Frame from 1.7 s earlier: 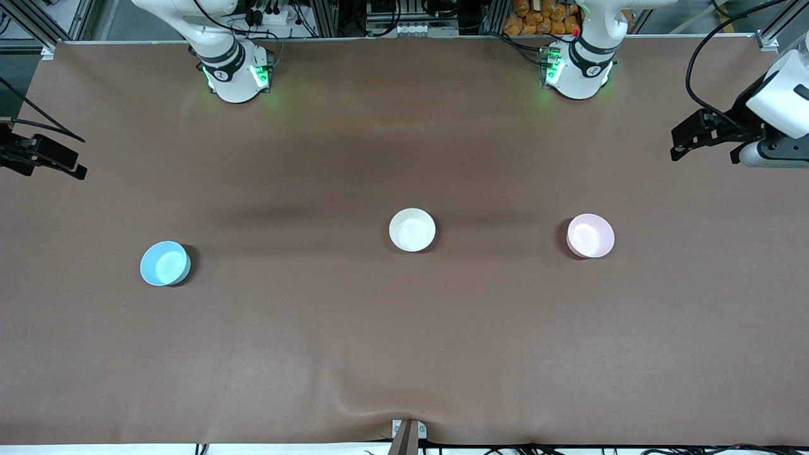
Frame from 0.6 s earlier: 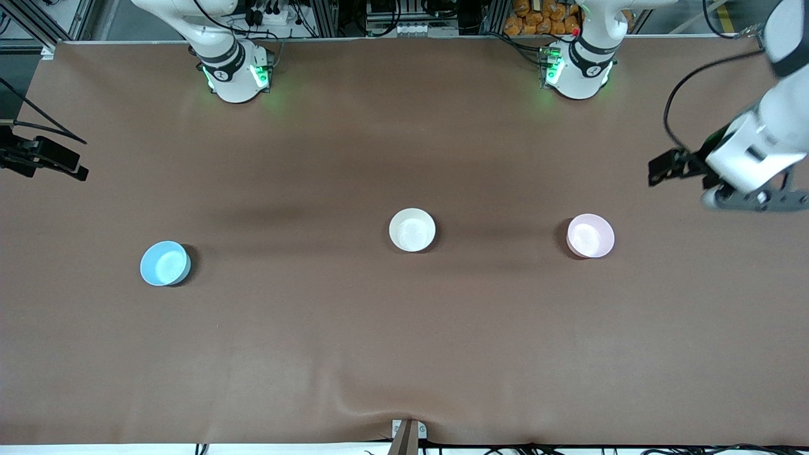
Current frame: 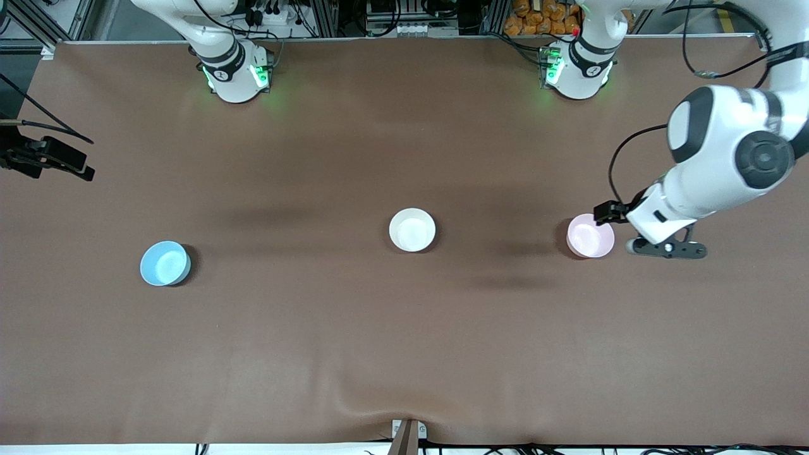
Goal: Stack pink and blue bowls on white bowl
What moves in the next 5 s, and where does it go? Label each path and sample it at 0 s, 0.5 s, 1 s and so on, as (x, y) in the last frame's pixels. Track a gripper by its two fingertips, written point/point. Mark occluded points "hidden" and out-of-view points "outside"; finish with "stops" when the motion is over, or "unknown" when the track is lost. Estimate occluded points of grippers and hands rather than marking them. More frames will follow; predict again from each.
pink bowl: (590, 236) (590, 236) (590, 236) (590, 237) (589, 238) (572, 244) (500, 237) (426, 219) (404, 217) (408, 222) (411, 225)
robot's left gripper: (600, 222)/(641, 225) (586, 231)/(622, 236) (605, 238)/(636, 244) (599, 241)/(620, 246) (609, 244)/(611, 244) (602, 248)/(603, 248) (528, 243)/(529, 243) (444, 214)/(445, 214) (423, 215)/(424, 215) (428, 220)/(429, 220) (433, 222)/(434, 222)
robot's right gripper: (43, 174)/(91, 176) (52, 180)/(100, 182) (49, 190)/(96, 192) (69, 198)/(116, 198) (42, 186)/(92, 188) (36, 191)/(86, 197) (37, 187)/(86, 193) (35, 183)/(85, 188) (17, 193)/(65, 201) (46, 235)/(86, 245) (87, 254)/(121, 263)

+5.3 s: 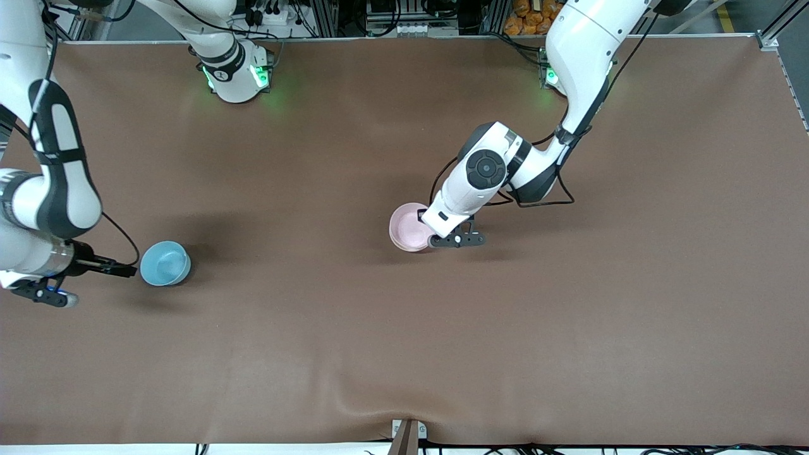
blue bowl: (166, 264) (166, 264) (166, 264) (166, 264) (166, 264) (165, 264) (158, 265) (158, 264) (231, 260) (324, 248) (398, 237)
robot's left gripper: (434, 224)/(435, 224) (431, 229)/(434, 229) (421, 225)/(449, 224) (460, 204)/(501, 201) (519, 179)/(567, 182) (610, 168)/(664, 174) (629, 162)/(680, 166) (635, 162)/(686, 165) (643, 163)/(694, 166) stops
robot's right gripper: (100, 262)/(132, 271) (122, 259)/(152, 267) (127, 252)/(157, 260) (127, 251)/(156, 259) (133, 252)/(158, 260) (147, 257)/(150, 257) (141, 260)/(142, 260) (137, 259)/(138, 260) (210, 254)/(210, 254) (314, 235)/(315, 236) (381, 226)/(382, 226)

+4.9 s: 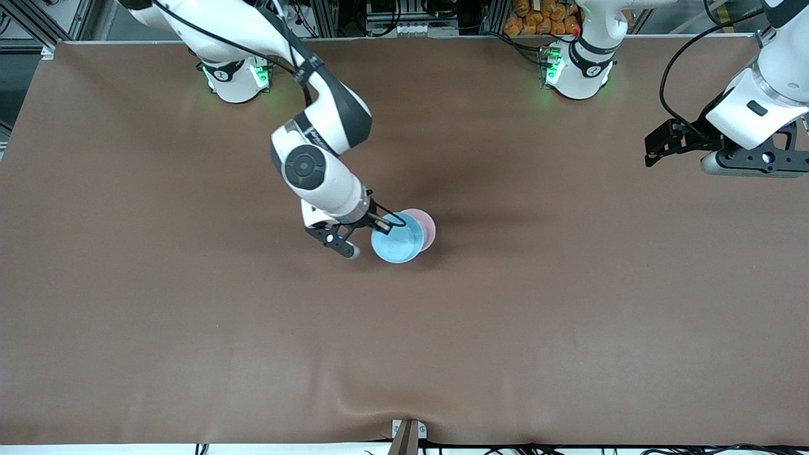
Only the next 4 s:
blue bowl: (397, 238) (407, 231) stops
robot's left gripper: (648, 163)/(700, 166) (648, 163)/(699, 165) (658, 154)/(711, 157) stops
robot's right gripper: (378, 226)/(378, 226) (389, 220)/(390, 220) (391, 218)/(392, 219) (390, 215)/(399, 221) (344, 232)/(373, 248) (204, 252)/(238, 262) (83, 214)/(120, 220) (65, 180)/(114, 180) (79, 168)/(135, 164)

